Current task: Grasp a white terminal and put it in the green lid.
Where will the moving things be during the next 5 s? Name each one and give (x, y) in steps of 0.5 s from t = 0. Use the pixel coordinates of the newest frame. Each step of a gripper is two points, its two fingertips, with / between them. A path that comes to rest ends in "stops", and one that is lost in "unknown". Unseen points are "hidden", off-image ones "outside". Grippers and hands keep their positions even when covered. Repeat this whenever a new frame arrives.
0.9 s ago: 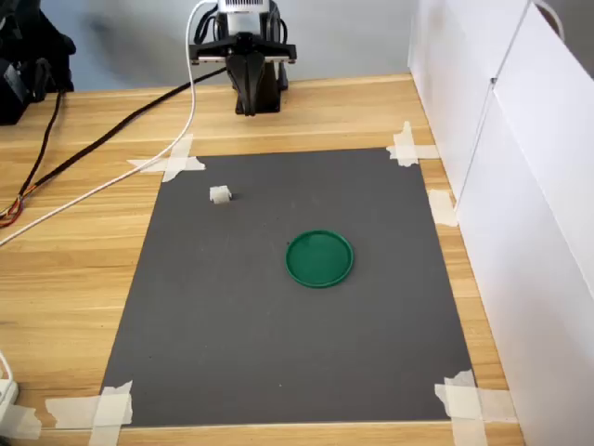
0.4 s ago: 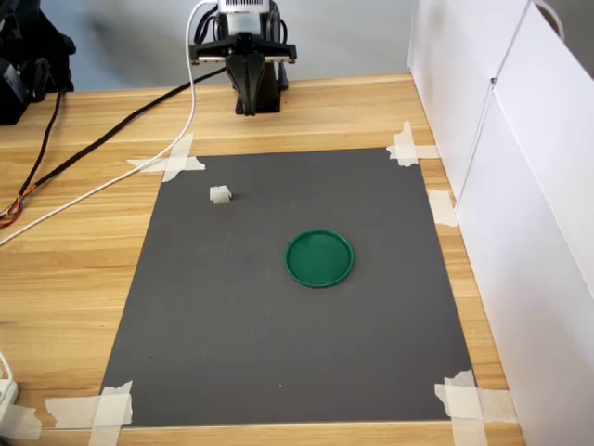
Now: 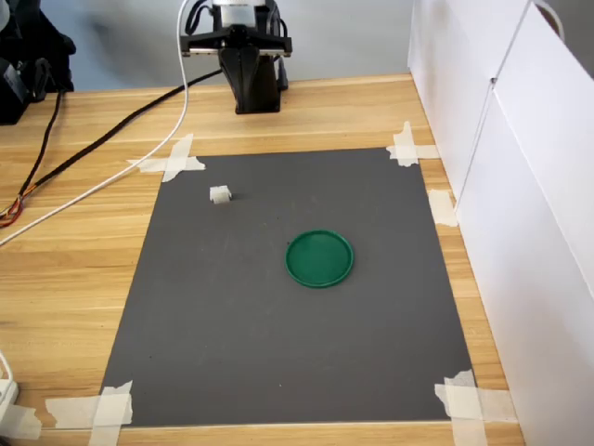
gripper: (247, 110)/(247, 110) (234, 101)/(234, 101) (204, 102)/(204, 102) (208, 98)/(208, 98) (196, 102)/(196, 102) (187, 109)/(180, 113) (209, 107)/(170, 140) (225, 113)/(193, 148) (241, 134)/(212, 167) (234, 158)/(206, 192) (233, 171)/(208, 204)

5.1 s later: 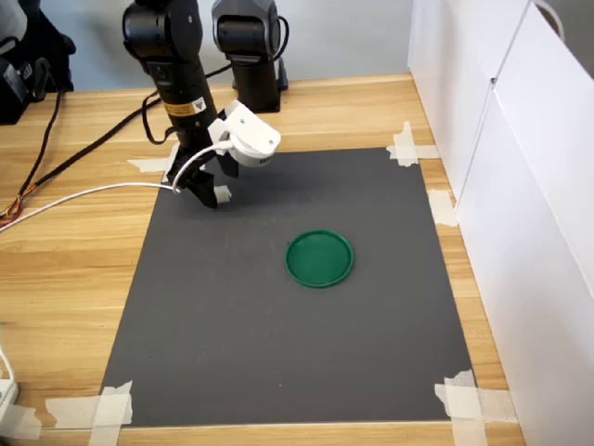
white terminal: (220, 194) (221, 194) (215, 176) (221, 164) (270, 173) (291, 197) (294, 230) (296, 250) stops
gripper: (234, 173)/(211, 206) (231, 186)/(214, 207) (219, 189)/(212, 195) (217, 158)/(208, 164) (273, 158)/(266, 165) (305, 207)/(299, 215) (320, 231)/(312, 246) (324, 228)/(311, 254) (290, 227)/(278, 241) (260, 201)/(259, 201) (204, 143)/(204, 143)

